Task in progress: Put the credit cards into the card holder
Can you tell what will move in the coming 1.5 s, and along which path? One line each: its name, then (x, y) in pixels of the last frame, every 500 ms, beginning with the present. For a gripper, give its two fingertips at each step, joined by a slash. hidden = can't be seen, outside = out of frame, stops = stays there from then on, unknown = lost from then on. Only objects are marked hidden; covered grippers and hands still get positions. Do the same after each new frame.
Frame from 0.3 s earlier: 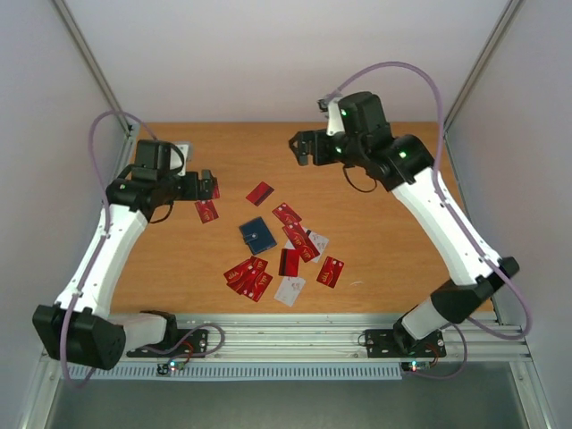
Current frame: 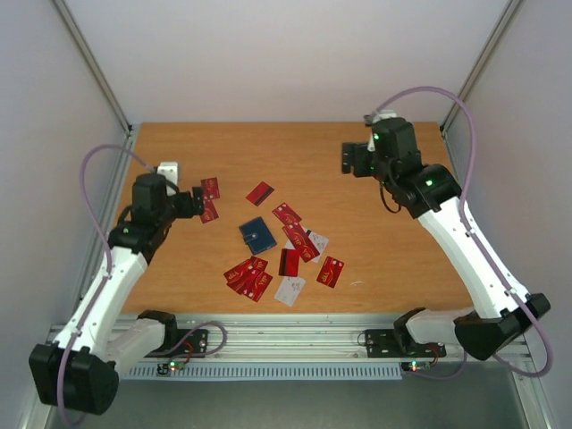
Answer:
robot's left gripper: (165, 189)/(201, 189) (166, 207)/(199, 209) (166, 200)/(198, 202) (165, 197)/(196, 198)
robot's right gripper: (345, 148)/(386, 145) (380, 207)/(415, 209) (372, 209)/(404, 210) (373, 198)/(403, 199)

